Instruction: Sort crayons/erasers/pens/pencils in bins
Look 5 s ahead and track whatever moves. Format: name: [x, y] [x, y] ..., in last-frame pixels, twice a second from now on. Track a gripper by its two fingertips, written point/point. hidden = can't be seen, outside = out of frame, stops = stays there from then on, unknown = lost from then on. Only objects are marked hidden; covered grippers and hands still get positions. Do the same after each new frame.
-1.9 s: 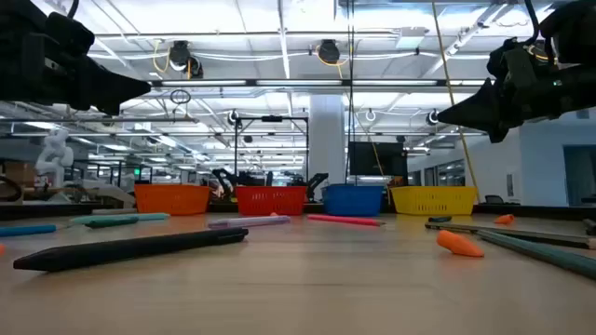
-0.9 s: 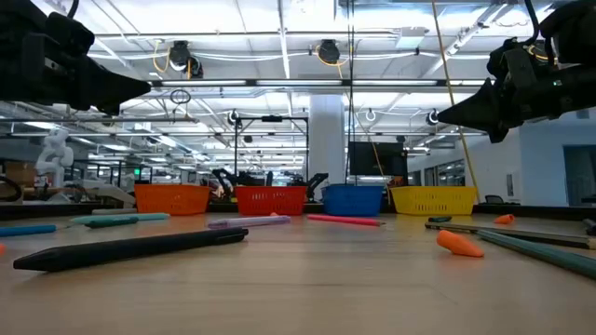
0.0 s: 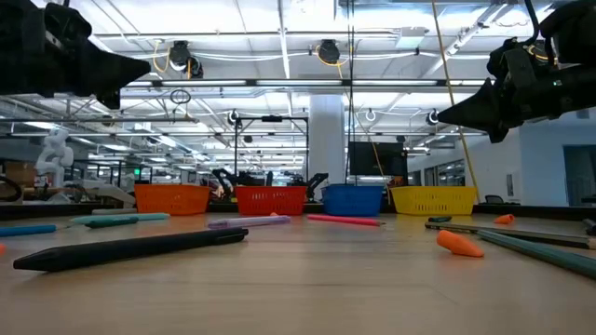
light teal pen: [120, 218] [120, 218] [120, 218] [120, 218] [120, 218] [120, 218] [118, 218] [115, 218] [154, 161] [170, 156] [179, 168]
robot's left gripper: [150, 67]/[149, 65] [146, 58]/[145, 56] [146, 66]/[144, 64] [146, 115]/[146, 114] [144, 158]/[146, 155] [143, 197]/[152, 195] [141, 218]/[146, 217] [139, 218]/[142, 218] [166, 169]/[166, 169] [196, 126]/[197, 126] [185, 167]/[186, 166]
robot's right gripper: [444, 128]/[444, 128] [444, 128]/[444, 128] [444, 128]/[444, 128] [444, 128]/[444, 128] [440, 107]/[440, 107] [440, 103]/[440, 103] [439, 99]/[439, 99] [439, 79]/[439, 79] [439, 84]/[439, 84] stops

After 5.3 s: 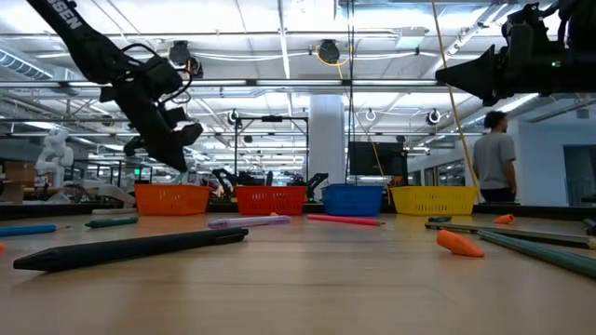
robot's left gripper: [183, 171]/[184, 171] [177, 178]/[178, 178] [176, 179]/[181, 179] [187, 131]/[191, 130] [198, 120]/[198, 119] [204, 107]/[204, 107] [203, 108]/[203, 108] [204, 106]/[204, 105] stops
robot's right gripper: [439, 86]/[439, 86] [439, 85]/[439, 85] [439, 85]/[439, 85] [438, 86]/[438, 86] [425, 102]/[425, 102] [425, 133]/[425, 133] [460, 165]/[460, 165] [499, 190]/[508, 191] [505, 215]/[514, 214] [503, 222]/[515, 221] [508, 224]/[514, 223]

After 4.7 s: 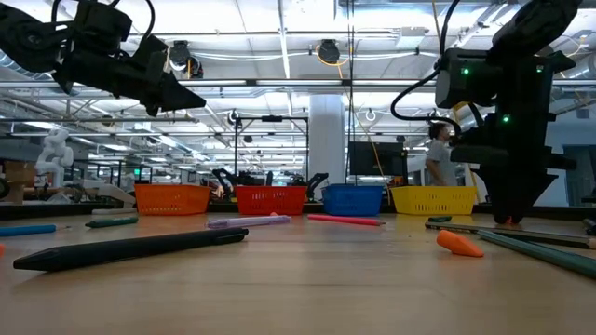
orange cap eraser: [504, 220] [504, 220] [441, 171] hidden hidden hidden hidden hidden hidden hidden hidden
robot's right gripper: [504, 224]/[516, 222] [509, 223]/[511, 222] [433, 168]/[434, 169] [358, 132]/[359, 133] [347, 167]/[349, 167] [350, 192]/[351, 192] [355, 197]/[356, 197] [354, 198]/[356, 198] [347, 182]/[352, 182] [338, 131]/[338, 131] [357, 114]/[357, 114]

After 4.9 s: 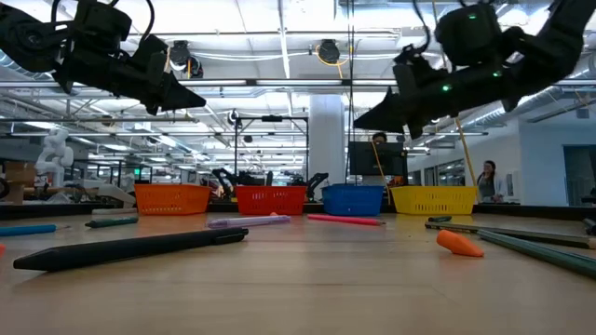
pink pencil: [346, 220] [346, 220] [346, 220] [346, 220] [346, 220] [347, 220] [349, 220] [349, 220] [344, 216] [353, 163] [369, 124]
robot's right gripper: [355, 122]/[355, 122] [354, 112]/[354, 112] [342, 125]/[342, 125] [349, 162]/[349, 162] [345, 185]/[349, 186] [345, 208]/[356, 207] [352, 225]/[359, 224] [356, 226]/[358, 226] [346, 217]/[348, 217] [337, 170]/[339, 170] [371, 121]/[372, 121]

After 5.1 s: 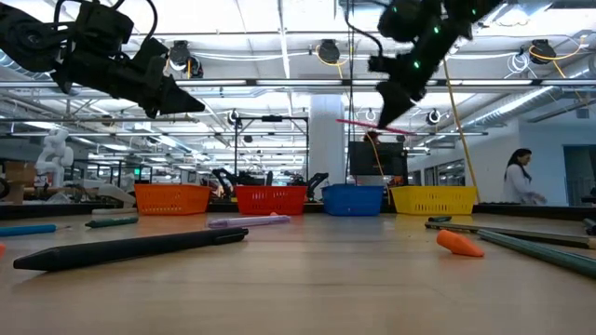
pink pencil: [377, 128] [413, 169] [418, 173] [427, 187] [427, 196] stops
robot's left gripper: [203, 108]/[204, 107] [203, 108]/[204, 107] [204, 107]/[204, 106] [203, 108]/[204, 107] [203, 108]/[204, 107] [203, 108]/[204, 107] [206, 119]/[206, 119] [227, 137]/[227, 137] [227, 136]/[227, 136] [219, 142]/[220, 141] [212, 146]/[212, 145]
robot's right gripper: [381, 129]/[382, 128] [417, 167]/[418, 167] [423, 172]/[424, 171] [435, 184]/[436, 184] [430, 182]/[432, 180] [406, 145]/[408, 145] [395, 119]/[395, 119] [397, 114]/[397, 114] [396, 109]/[396, 109] [398, 100]/[398, 100] [399, 95]/[399, 95]

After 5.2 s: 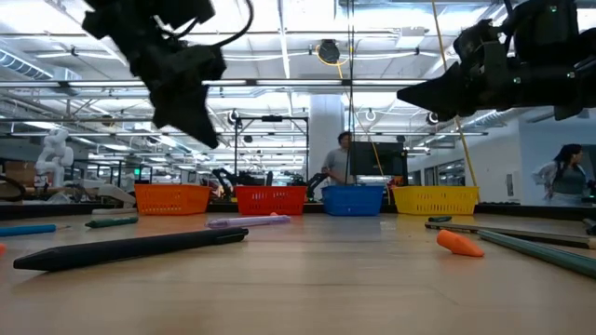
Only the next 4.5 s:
dark green crayon: [112, 222] [112, 222] [112, 222] [112, 222] [100, 222] [112, 212] [207, 157] hidden hidden hidden
robot's left gripper: [214, 147]/[215, 146] [150, 170]/[152, 170] [107, 187]/[124, 188] [114, 222]/[130, 220] [114, 226]/[118, 225] [129, 212]/[133, 212] [220, 153]/[222, 153] [271, 137]/[273, 138] [285, 188]/[287, 188] [282, 194]/[284, 195]
robot's right gripper: [398, 91]/[398, 91] [398, 87]/[398, 87] [399, 61]/[399, 61] [397, 67]/[397, 67] stops

